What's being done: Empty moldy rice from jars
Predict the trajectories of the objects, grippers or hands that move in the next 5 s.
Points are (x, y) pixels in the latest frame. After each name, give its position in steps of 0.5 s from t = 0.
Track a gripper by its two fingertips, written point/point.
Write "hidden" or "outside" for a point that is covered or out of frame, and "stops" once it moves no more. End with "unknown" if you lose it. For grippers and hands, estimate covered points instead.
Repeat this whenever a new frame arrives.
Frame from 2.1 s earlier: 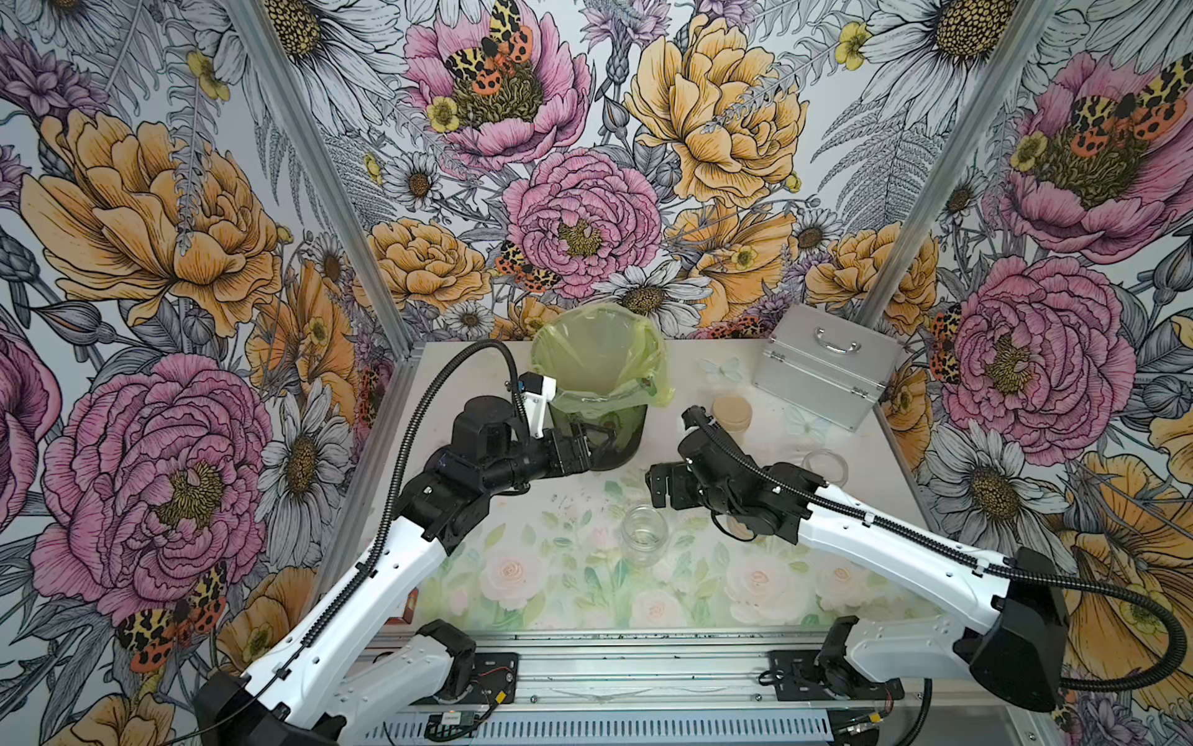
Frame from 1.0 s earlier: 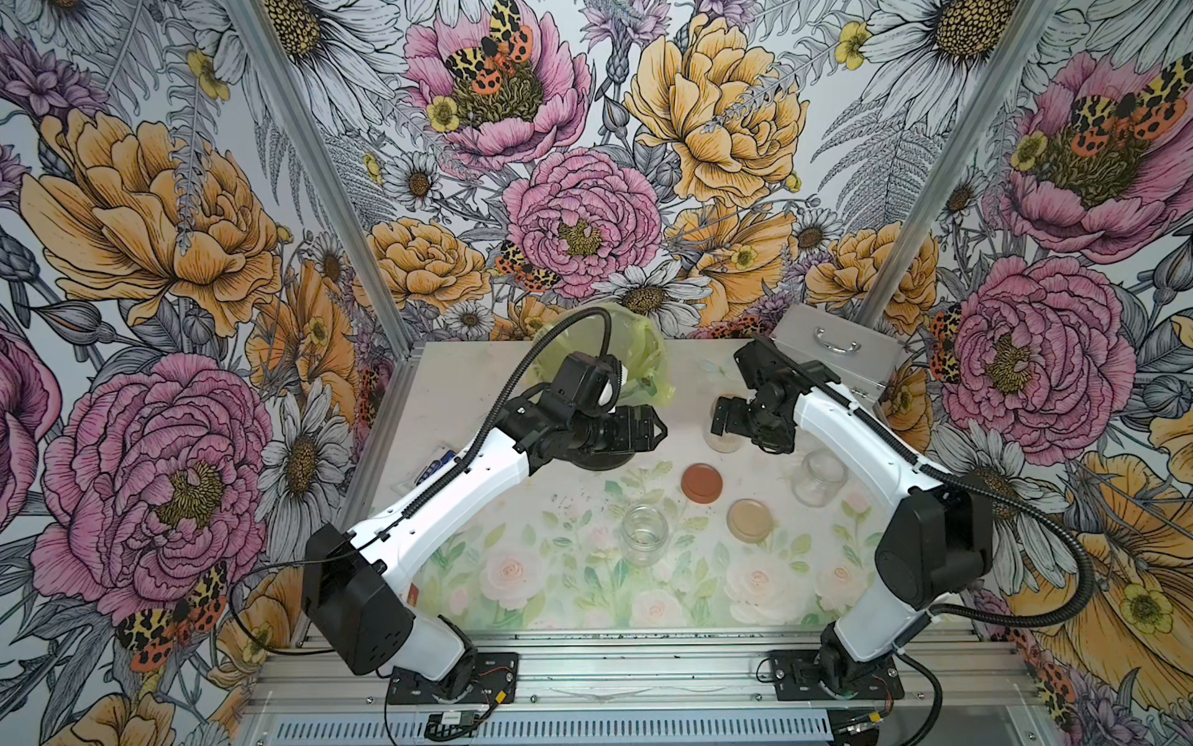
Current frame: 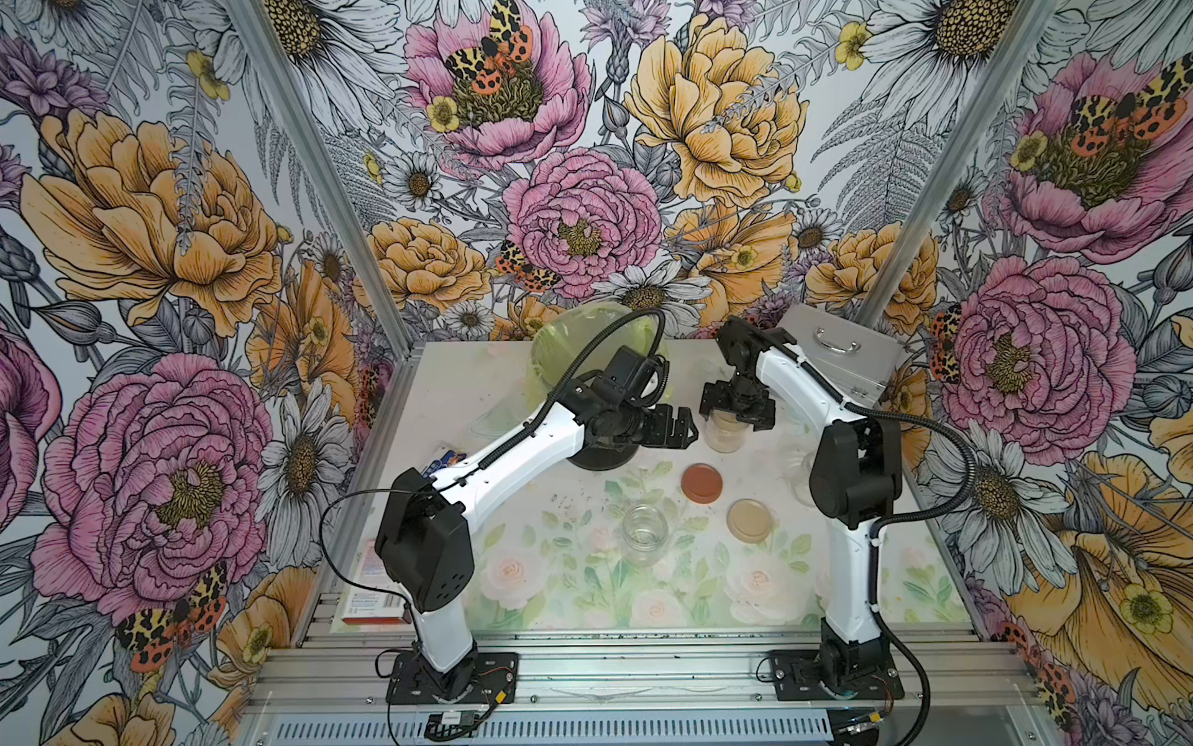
clear glass jar: (727, 427) (727, 427) (728, 429) (729, 433) (732, 435) (724, 444) (707, 459) (690, 473) stops
beige jar lid: (731, 410) (731, 410) (731, 411) (733, 414) (739, 420) (735, 429) (722, 443) (710, 455) stops
robot's left gripper: (651, 435)/(696, 436) (650, 434)/(695, 435) (650, 434)/(695, 434) (650, 433)/(694, 435) (649, 425)/(691, 439) (660, 443)/(697, 470) (655, 456)/(691, 493) (648, 459)/(683, 501) (653, 459)/(687, 501) (653, 455)/(688, 498) (639, 468)/(671, 516)
robot's right gripper: (709, 419)/(754, 428) (707, 419)/(751, 428) (710, 421)/(748, 427) (711, 427)/(750, 433) (714, 420)/(756, 429) (703, 433)/(747, 441) (687, 449)/(733, 459) (672, 462)/(719, 472) (666, 465)/(712, 477) (669, 463)/(715, 477) (671, 451)/(715, 467)

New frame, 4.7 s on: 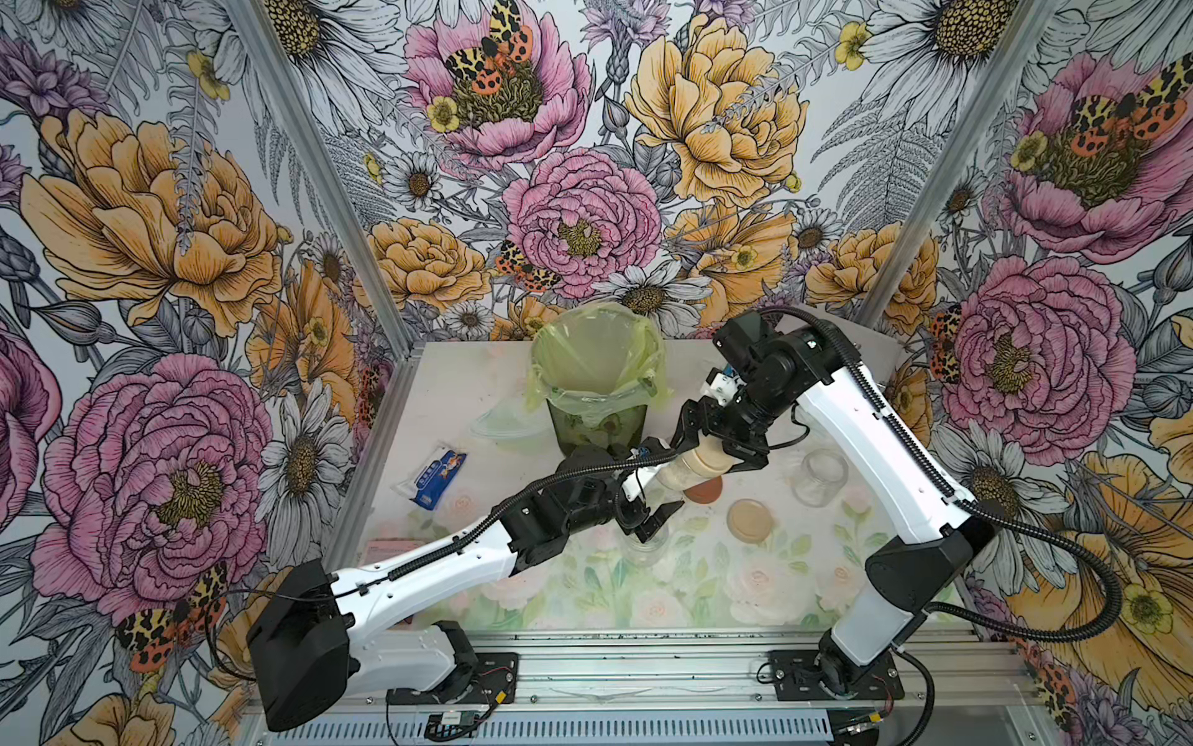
clear glass jar: (688, 470) (685, 470) (684, 471) (681, 475) (680, 476) (680, 476) (679, 476) (675, 477) (669, 480) stops
beige jar lid: (714, 451) (709, 453) (706, 455) (703, 457) (703, 457) (703, 457) (702, 457) (698, 458) (692, 461) stops
robot's right gripper: (672, 454)/(717, 470) (668, 452)/(711, 468) (667, 459)/(710, 473) (663, 463)/(705, 476) (663, 463)/(705, 475) (663, 463)/(706, 476) (661, 463)/(703, 477) (658, 463)/(699, 479) (653, 465)/(692, 485) stops

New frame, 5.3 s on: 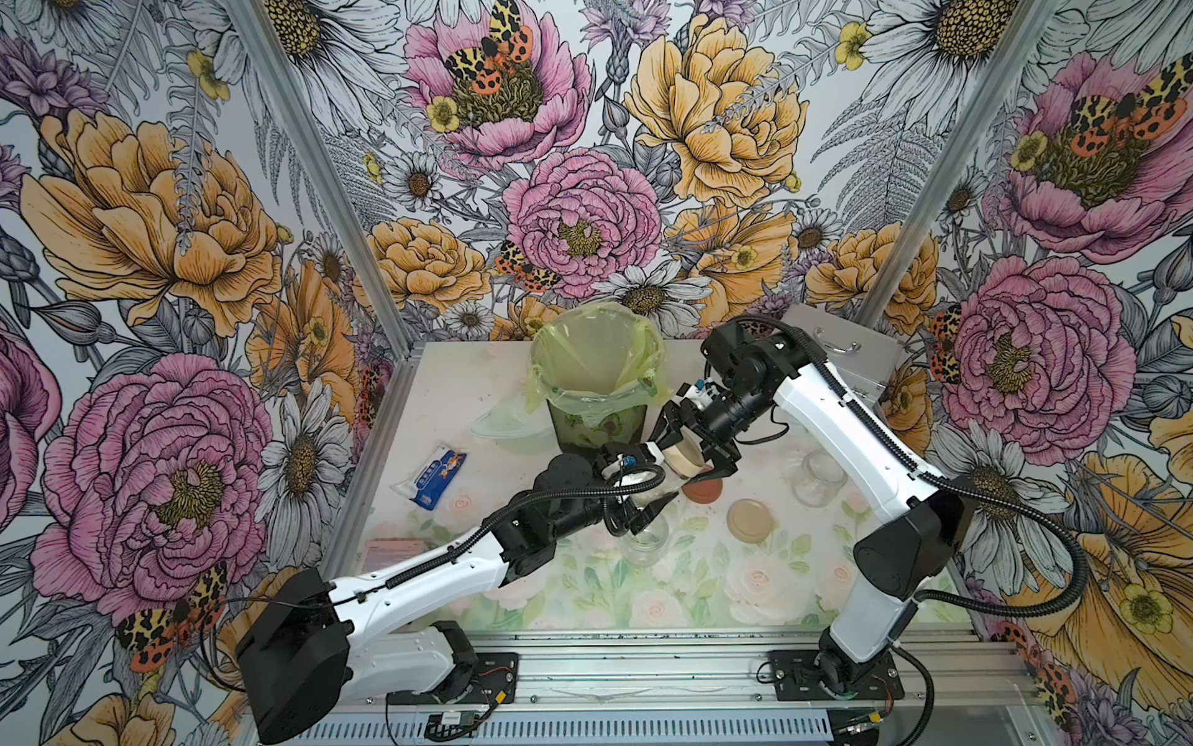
beige jar lid: (684, 455) (681, 451) (673, 448) (669, 450) (666, 452) stops

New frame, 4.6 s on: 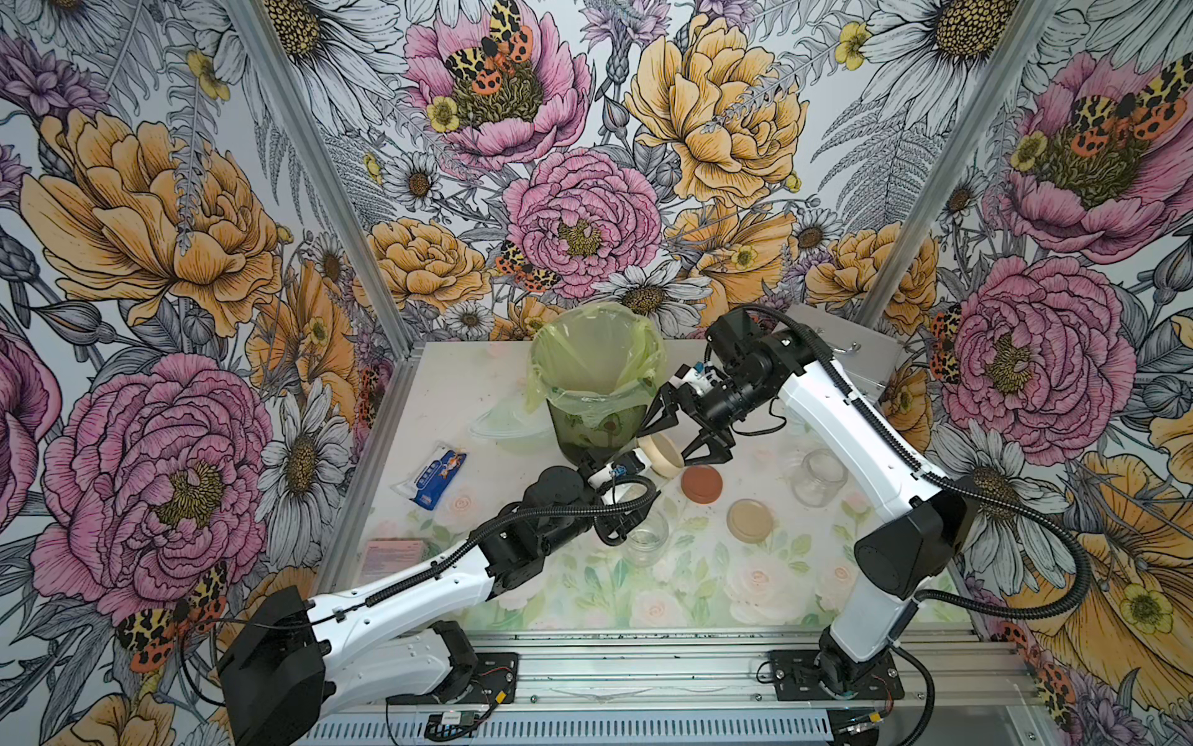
clear glass jar: (641, 477) (637, 479) (633, 478) (630, 479) (628, 474) (627, 457) (624, 433) (615, 397) (612, 365) (610, 348) (605, 355)
beige jar lid: (660, 455) (659, 456) (656, 456) (653, 456) (660, 438) (681, 420) (703, 417) (712, 429) stops
robot's left gripper: (627, 450)/(658, 492) (626, 451)/(657, 493) (623, 454)/(653, 496) (619, 459)/(648, 502) (616, 457)/(645, 499) (620, 451)/(648, 495) (610, 414)/(645, 453) (599, 390)/(639, 415) (602, 369)/(643, 373) (606, 360)/(641, 344) (615, 374)/(630, 331)
robot's right gripper: (638, 436)/(677, 464) (641, 441)/(674, 464) (639, 437)/(668, 453) (632, 447)/(657, 450) (639, 431)/(660, 431) (664, 398)/(688, 402) (685, 405)/(717, 413) (695, 426)/(730, 432) (699, 425)/(738, 430) (697, 413)/(739, 421) (710, 369)/(755, 382)

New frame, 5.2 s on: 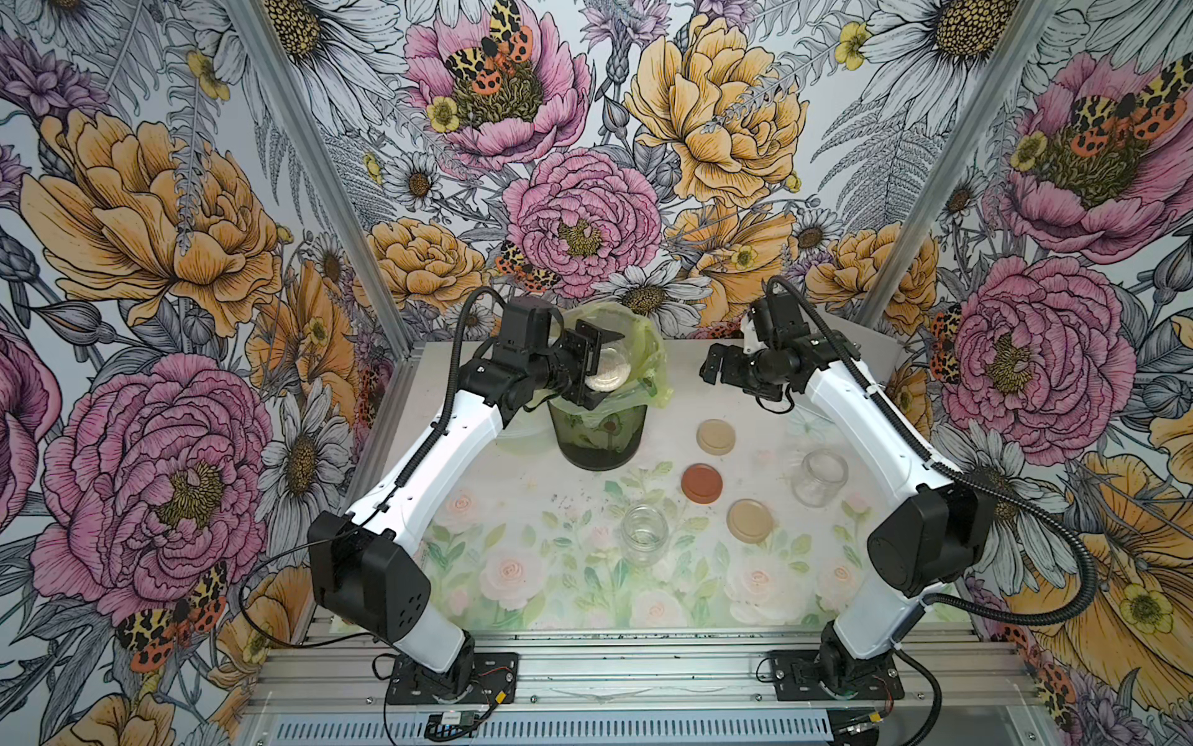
clear glass jar: (604, 362) (606, 351) (606, 341) (599, 336) (592, 344) (587, 355) (591, 350) (592, 334) stops
robot's left gripper: (614, 384)/(622, 337) (622, 374)/(620, 324) (624, 361)/(615, 312) (612, 354)/(600, 307) (623, 352)/(613, 302) (598, 393)/(603, 342) (603, 384)/(609, 333) (605, 368)/(610, 317) (602, 342)/(605, 288) (602, 345)/(605, 292) (602, 351)/(605, 300)
robot's right gripper: (701, 372)/(746, 385) (684, 377)/(729, 389) (678, 372)/(724, 383) (665, 363)/(713, 371) (663, 349)/(711, 356) (643, 332)/(688, 340) (641, 328)/(684, 334) (641, 344)/(683, 338) (642, 352)/(683, 328) (619, 348)/(658, 303) (608, 358)/(640, 309)

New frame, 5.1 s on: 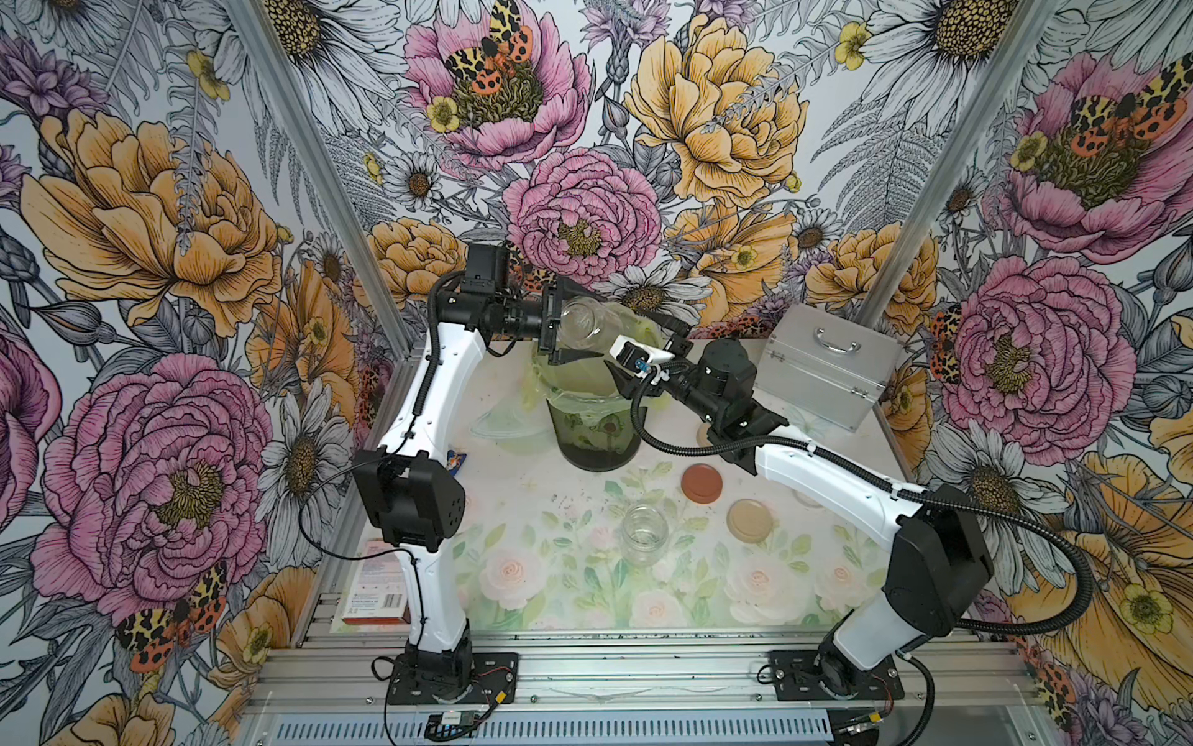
robot's left gripper: (602, 351)/(605, 300) (602, 350)/(605, 298) (601, 352)/(604, 298) (601, 356)/(604, 303) (598, 356)/(601, 302) (597, 356)/(599, 302) (595, 357)/(597, 304) (594, 358)/(596, 304) (592, 358)/(595, 298) (585, 346)/(586, 285) (571, 331)/(570, 268)
robot's right gripper: (607, 359)/(638, 310) (596, 354)/(625, 306) (584, 349)/(613, 301) (578, 350)/(604, 307) (573, 347)/(597, 305) (572, 347)/(597, 306) (570, 349)/(595, 308) (566, 351)/(592, 309) (567, 349)/(595, 309) (572, 343)/(603, 305) (579, 342)/(611, 308)

